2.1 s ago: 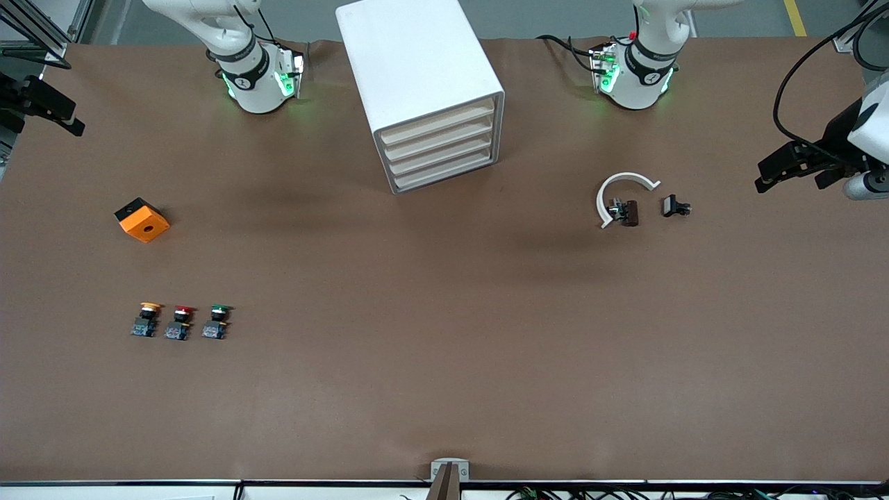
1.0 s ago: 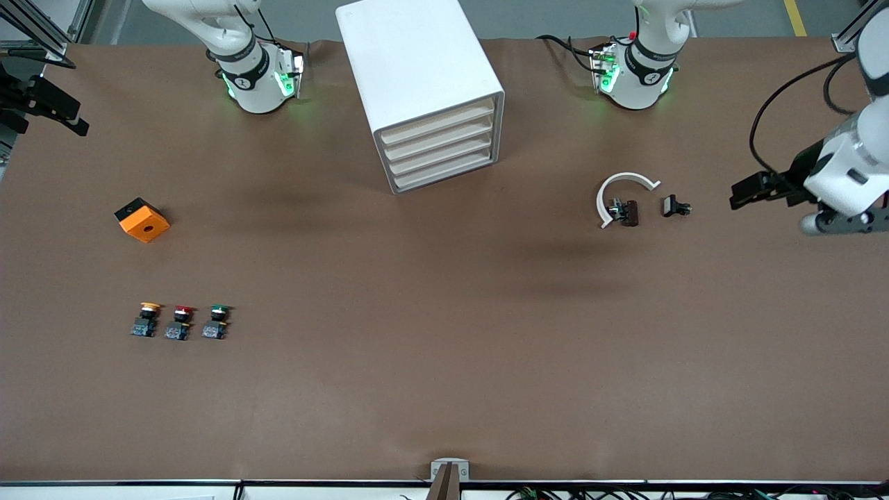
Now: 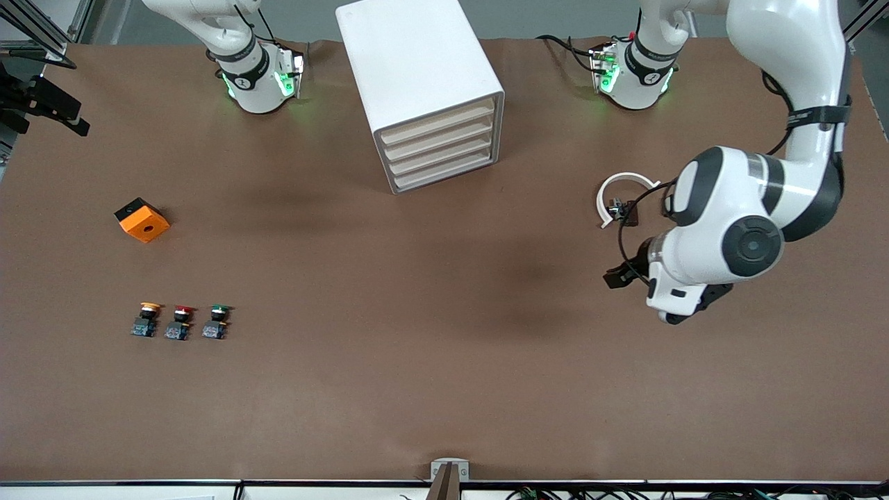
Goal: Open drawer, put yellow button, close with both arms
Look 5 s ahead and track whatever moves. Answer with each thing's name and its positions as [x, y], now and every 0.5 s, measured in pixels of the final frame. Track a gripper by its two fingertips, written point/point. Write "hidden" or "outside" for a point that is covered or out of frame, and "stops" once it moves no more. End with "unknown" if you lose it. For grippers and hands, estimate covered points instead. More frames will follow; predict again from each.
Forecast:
yellow push button: [146, 319] [146, 319] [146, 319] [146, 319] [146, 319] [146, 319] [146, 319] [146, 319] [146, 319] [150, 319] [168, 306]
white drawer: [424, 79] [424, 79] [424, 79] [424, 79] [424, 79] [424, 79] [424, 79] [424, 80] [431, 99] [438, 119] [440, 125]
robot's left gripper: [611, 274]/[647, 250] [562, 240]/[592, 208] [525, 228]/[538, 190] [498, 188]/[506, 153] [482, 158]/[486, 140] [464, 136]/[468, 121] [456, 117]/[458, 105] [457, 110]/[457, 106] [466, 124]/[466, 120] [482, 153]/[484, 148] [490, 168]/[493, 155]
robot's right gripper: [27, 128]/[84, 130] [29, 131]/[86, 134] [55, 181]/[105, 185] [29, 236]/[76, 242] [66, 292]/[107, 299] [99, 313]/[135, 321] [119, 323]/[155, 330] [119, 323]/[155, 330] [123, 323]/[157, 329] [136, 325]/[151, 328] [146, 318]/[162, 321]

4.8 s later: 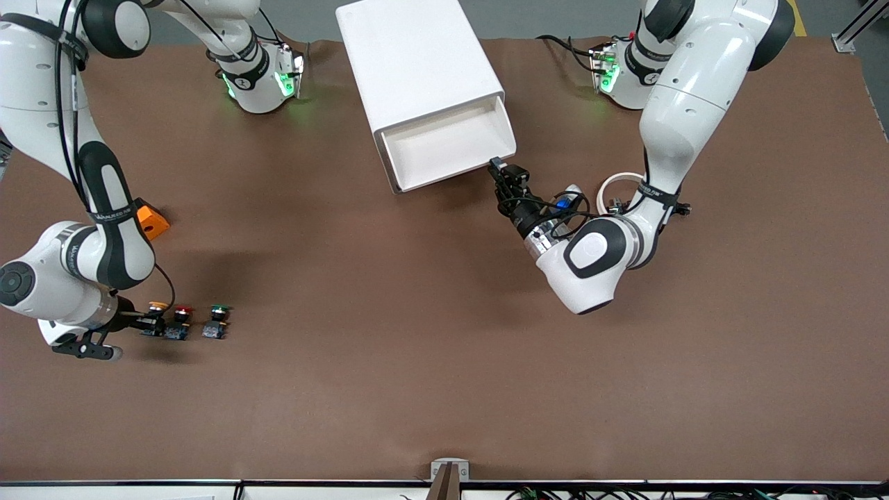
yellow push button: [154, 319] [191, 282] [272, 233] [372, 178] [401, 161] [423, 149] [436, 145] [449, 142] [455, 142] [453, 145] [451, 148]
robot's left gripper: [490, 164]/[492, 157] [494, 184]/[502, 158] [517, 225]/[537, 190] [533, 277]/[560, 247] [554, 326]/[585, 303] [555, 324]/[589, 303] [536, 310]/[572, 291] [510, 280]/[548, 263] [496, 259]/[533, 241] [484, 240]/[522, 225] [464, 218]/[502, 203]
robot's right gripper: [143, 325]/[158, 327] [164, 291]/[181, 296] [263, 248]/[280, 257] [357, 185]/[372, 196] [390, 153]/[403, 166] [414, 151]/[426, 164] [430, 147]/[442, 159] [441, 141]/[454, 153] [436, 133]/[455, 154] [397, 121]/[430, 152] [299, 143]/[346, 166]

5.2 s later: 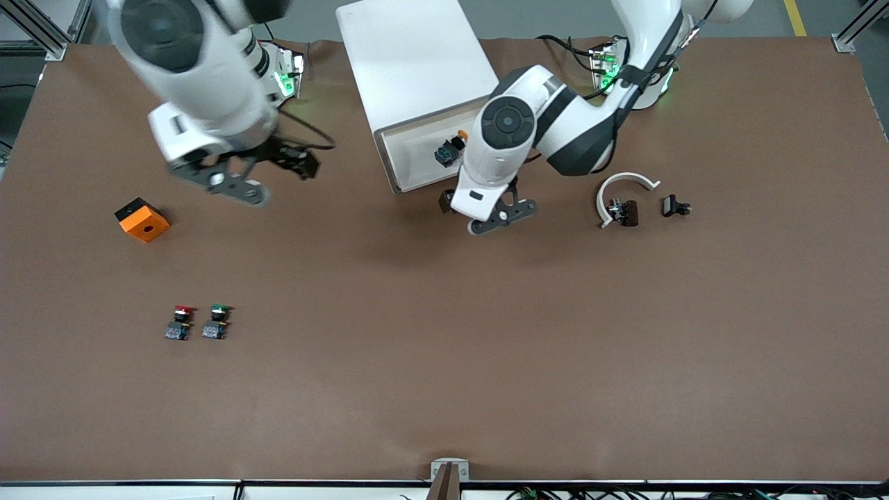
yellow push button: [450, 149] hidden hidden hidden hidden hidden hidden hidden [432, 114] stops
white drawer: [440, 125] [439, 121] [437, 117] [434, 107] [427, 89] [424, 80] stops
robot's left gripper: [453, 208]/[492, 194] [438, 192]/[477, 180] [430, 184]/[469, 174] [421, 169]/[460, 161] [412, 152]/[451, 146] [408, 145]/[446, 139] [408, 147]/[447, 141] [441, 202]/[479, 188] [508, 247]/[542, 223] [568, 250]/[600, 221] [613, 254]/[649, 230]
robot's right gripper: [253, 153]/[304, 172] [134, 187]/[190, 196] [71, 196]/[125, 203] [72, 201]/[127, 200] [56, 202]/[110, 200] [29, 192]/[85, 186] [2, 170]/[63, 161] [9, 154]/[70, 146] [8, 146]/[69, 142] [17, 143]/[76, 140] [19, 139]/[77, 135]

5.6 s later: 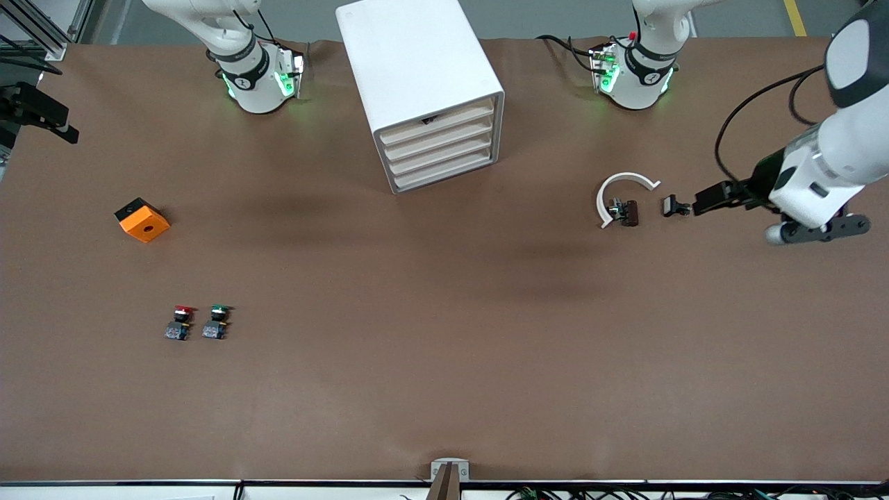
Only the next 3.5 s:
robot's left gripper: [696, 210]/[743, 205] [724, 187]/[773, 184] [733, 195]/[783, 193] [726, 197]/[777, 198] [727, 197]/[778, 198] [742, 197]/[796, 197] [754, 186]/[809, 186] [753, 185]/[809, 186]

